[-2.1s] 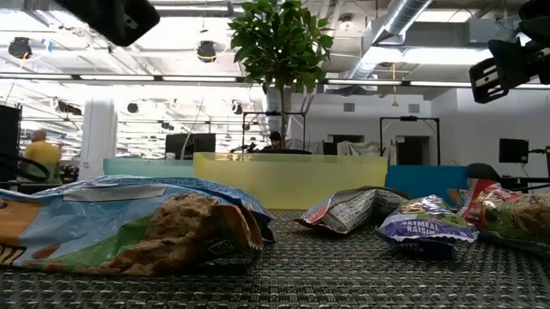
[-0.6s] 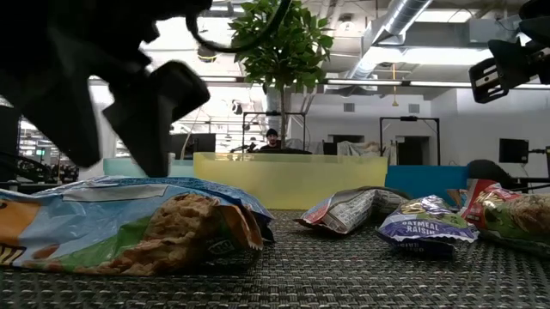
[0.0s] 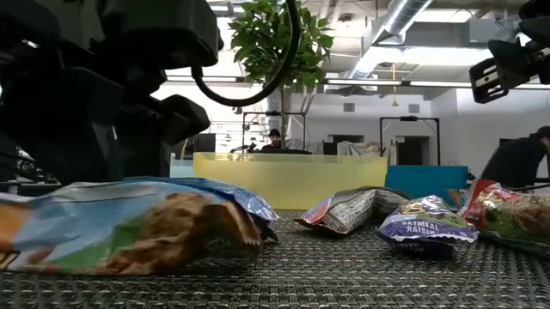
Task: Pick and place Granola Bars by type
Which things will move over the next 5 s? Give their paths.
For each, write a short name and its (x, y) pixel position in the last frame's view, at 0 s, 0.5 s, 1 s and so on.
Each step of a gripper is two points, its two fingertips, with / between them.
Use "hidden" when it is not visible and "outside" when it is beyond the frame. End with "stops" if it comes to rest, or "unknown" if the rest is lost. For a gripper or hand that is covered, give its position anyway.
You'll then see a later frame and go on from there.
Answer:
blue granola bar: (172, 204) (170, 196) (287, 96) (355, 21) hidden hidden hidden hidden hidden (372, 10) (376, 46)
robot's left gripper: (152, 218)/(118, 222) (137, 217)/(136, 217) (262, 116)/(262, 116) (373, 8)/(373, 7) outside outside outside outside outside (375, 3)/outside (364, 26)/outside
robot's right gripper: (522, 30)/(493, 46) (521, 30)/(493, 46) (521, 30)/(492, 46) outside outside outside/(426, 1) outside/(396, 8) outside/(371, 1) outside outside (372, 33)/(372, 35)

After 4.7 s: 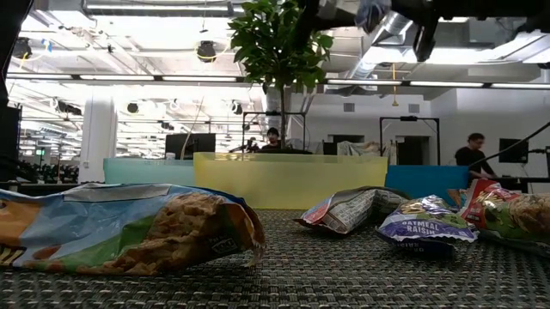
blue granola bar: (372, 10) (378, 70) (396, 94) (403, 119) (410, 144) (413, 164) hidden hidden hidden hidden hidden
robot's left gripper: (367, 20)/outside (364, 29)/outside (366, 27)/outside (366, 28)/outside (365, 30)/outside (364, 31)/outside (362, 34)/outside (361, 36)/(379, 2) (363, 34)/outside (361, 16)/outside (322, 21)/outside
robot's right gripper: outside/(373, 1) (373, 56)/(373, 58) (388, 82)/(389, 83) (398, 102)/(398, 102) (395, 138)/(395, 138) (403, 173)/(402, 173) (404, 180)/(400, 178) (398, 164)/(394, 162) (394, 98)/(397, 102) (431, 66)/(441, 75) (494, 84)/(518, 90)

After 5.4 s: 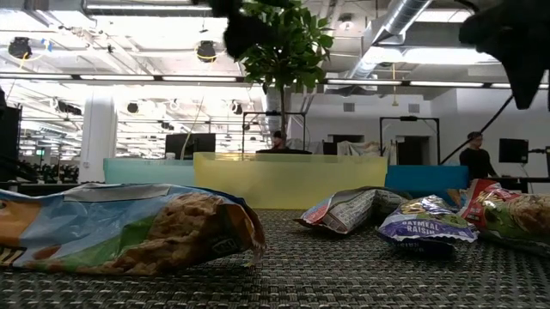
blue granola bar: hidden hidden hidden hidden hidden (538, 191) (489, 129) (438, 74) (413, 71) (391, 71) (386, 82)
robot's left gripper: (283, 39)/(283, 7) (219, 50)/(215, 21) (204, 57)/(199, 26) (204, 57)/(199, 26) (205, 59)/(200, 29) (205, 60)/(202, 31) (205, 60)/(202, 31) (206, 62)/(205, 34) (206, 64)/(208, 36) (206, 67)/(212, 39) (205, 70)/(214, 42)
robot's right gripper: (528, 110)/outside outside outside outside outside outside (463, 145)/(467, 148) (414, 79)/(416, 82) (389, 55)/(391, 57) (377, 74)/(378, 75) (378, 89)/(378, 88)

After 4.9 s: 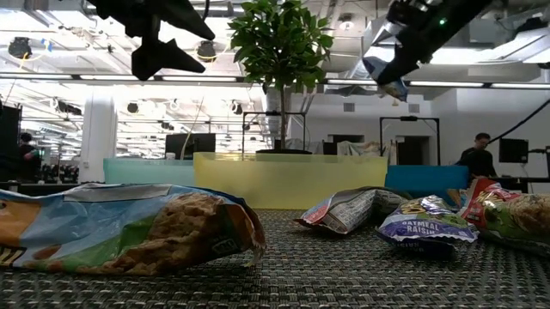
blue granola bar: (385, 79) (388, 93) (397, 113) (405, 133) (413, 154) (412, 165) hidden hidden hidden hidden hidden
robot's right gripper: (377, 85)/(378, 85) (388, 103)/(387, 102) (389, 129)/(388, 128) (398, 151)/(398, 150) (413, 163)/(411, 163) (402, 168)/(400, 167) (406, 168)/(402, 168) (418, 164)/(416, 164) (407, 139)/(408, 143) (410, 83)/(411, 92) (411, 5)/(410, 21)

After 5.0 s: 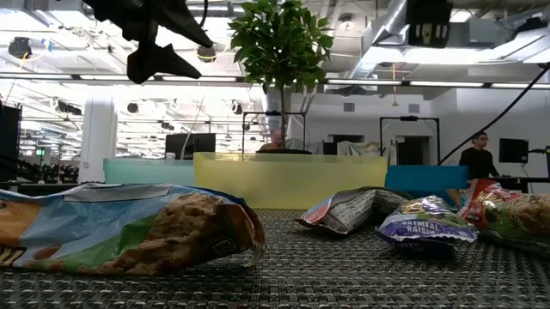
robot's left gripper: (201, 75)/(210, 47) (199, 76)/(208, 49) (194, 78)/(202, 51) (191, 81)/(200, 55) (191, 82)/(200, 55) (191, 81)/(201, 54) (191, 82)/(200, 55) (191, 82)/(200, 55) (191, 82)/(200, 55) (191, 82)/(201, 55) (189, 89)/(200, 63)
robot's right gripper: (411, 5)/(410, 21) outside outside outside (508, 135)/(469, 139) (469, 155)/(426, 158) (468, 151)/(392, 154) (462, 158)/(401, 161) (439, 174)/(387, 173) (446, 208)/(393, 204) (442, 238)/(398, 232)

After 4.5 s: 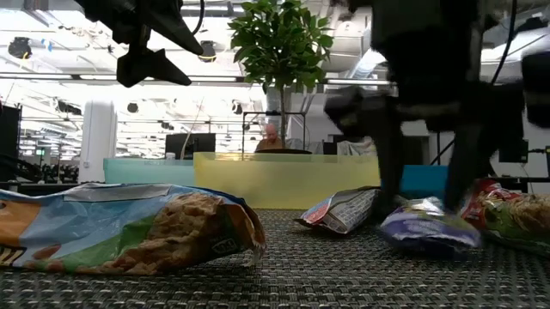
purple oatmeal raisin granola bar: (428, 227) (425, 226) (412, 204) (384, 152) (361, 101) (340, 50) (348, 61) (362, 91) (376, 104) (386, 125) (401, 151)
robot's right gripper: (446, 208)/(393, 204) (442, 238)/(398, 232) (422, 230)/(405, 228) (406, 176)/(390, 178) (352, 58)/(343, 64) (344, 49)/(341, 53) (355, 67)/(354, 70) (370, 97)/(371, 99) (382, 109)/(385, 109) (388, 121)/(390, 121) (400, 157)/(404, 157)

